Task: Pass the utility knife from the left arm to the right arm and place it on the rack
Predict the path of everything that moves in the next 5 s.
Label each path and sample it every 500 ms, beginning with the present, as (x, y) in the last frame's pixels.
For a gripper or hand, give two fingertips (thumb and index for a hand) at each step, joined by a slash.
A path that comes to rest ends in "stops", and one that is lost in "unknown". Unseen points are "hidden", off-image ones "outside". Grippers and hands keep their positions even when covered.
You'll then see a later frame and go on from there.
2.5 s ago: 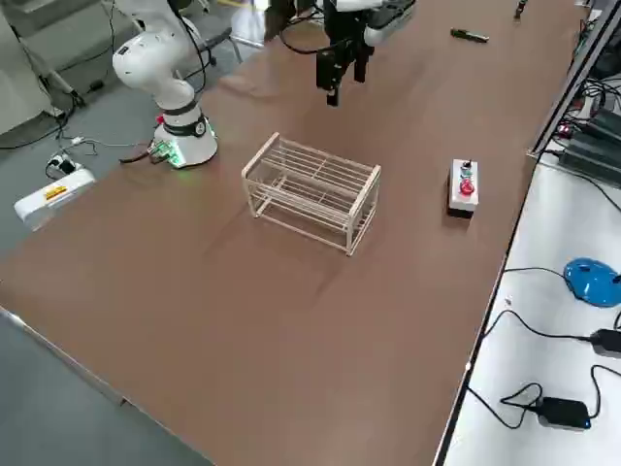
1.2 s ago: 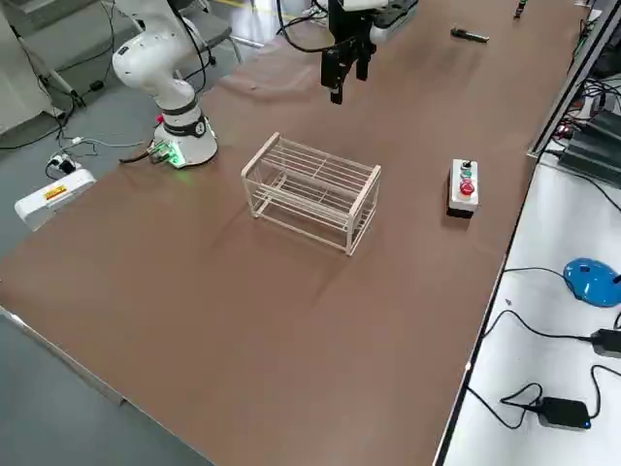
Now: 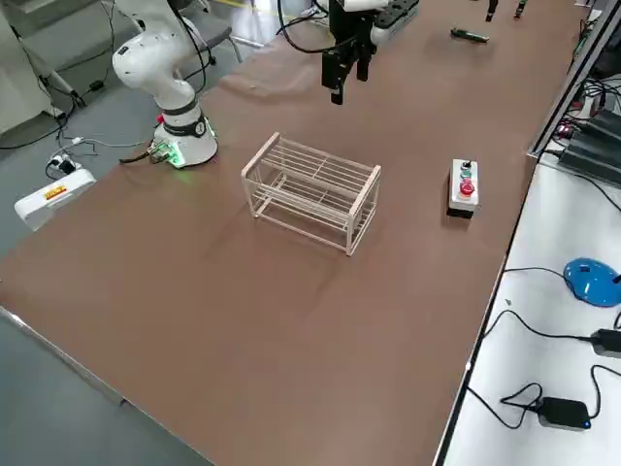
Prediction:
green utility knife: (470, 36) (470, 36) (470, 36) (470, 36) (470, 35) (472, 31) (477, 22) (473, 14) (467, 7) (456, 1) (427, 3)
robot's left gripper: (487, 19)/(490, 11) (480, 32)/(483, 23) (478, 37)/(480, 29) (477, 39)/(478, 32) (477, 39)/(478, 35) (481, 36)/(481, 33) (487, 26)/(486, 22) (488, 18)/(484, 14) (480, 11)/(473, 7) outside (438, 8)/(430, 5)
robot's right gripper: (338, 100)/(361, 79) (338, 100)/(361, 79) (340, 99)/(362, 78) (338, 99)/(360, 78) (338, 99)/(360, 77) (337, 96)/(359, 75) (338, 89)/(358, 68) (344, 75)/(361, 54) (373, 54)/(374, 30) (402, 25)/(384, 3) outside

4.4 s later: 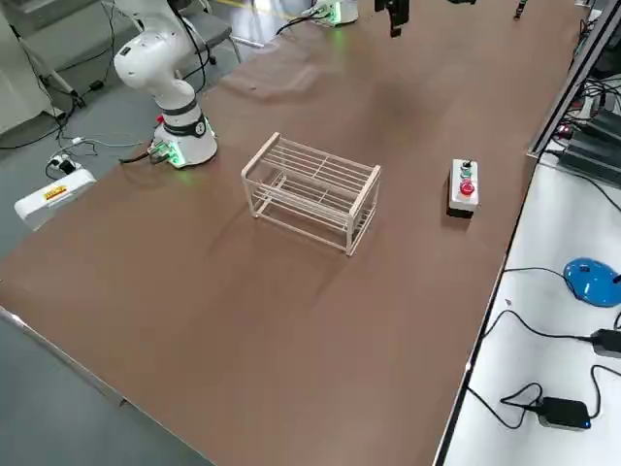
green utility knife: (462, 1) (433, 3) hidden hidden hidden hidden hidden hidden hidden hidden hidden
robot's left gripper: (472, 3)/outside (445, 6)/(437, 2) (439, 3)/outside outside outside outside outside outside outside outside outside
robot's right gripper: (393, 34)/(379, 10) outside outside outside outside outside outside outside outside outside (426, 11)/(419, 3)

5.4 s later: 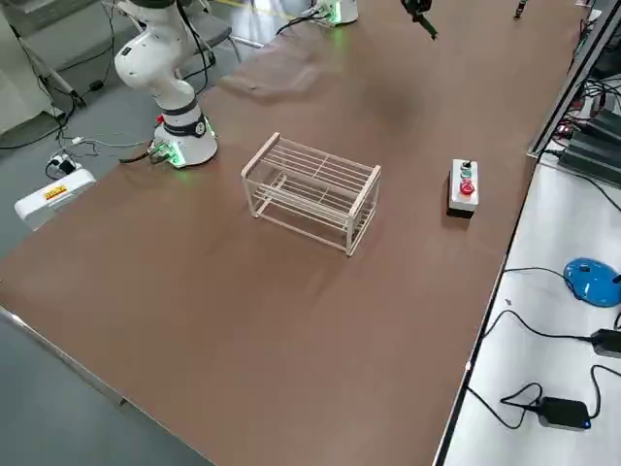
green utility knife: (423, 21) (391, 59) (359, 96) (341, 126) (331, 150) (329, 159) (328, 163) (327, 167) stops
blue round corded device: (594, 282) hidden hidden hidden hidden hidden hidden hidden hidden hidden (602, 424)
human hand: outside outside outside outside (594, 450)/(579, 404) outside outside outside (573, 399)/(593, 373) outside outside
robot's right gripper: (415, 20)/(410, 12) (374, 44)/(375, 35) (338, 91)/(343, 80) (322, 129)/(329, 118) (317, 150)/(324, 139) (317, 159)/(324, 148) (315, 162)/(322, 151) (311, 171)/(318, 161) (311, 171)/(317, 164) (310, 173)/(319, 162) (307, 169)/(324, 146)

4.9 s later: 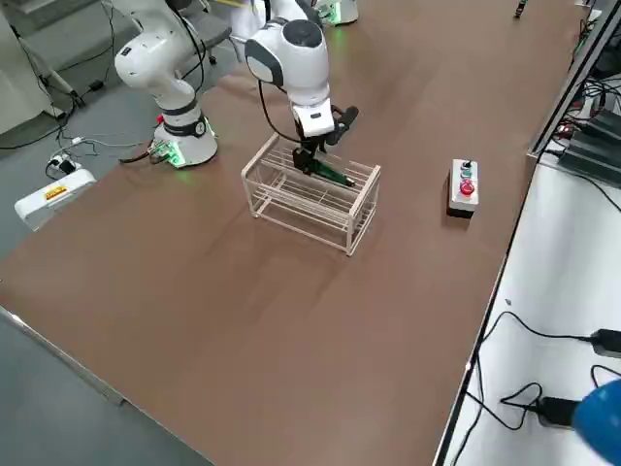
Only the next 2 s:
blue round corded device: (603, 420) (601, 438) (600, 457) stops
robot's right gripper: (308, 172)/(323, 152) (308, 133)/(325, 108) (302, 96)/(322, 70) (329, 92)/(349, 66) (345, 100)/(364, 76)

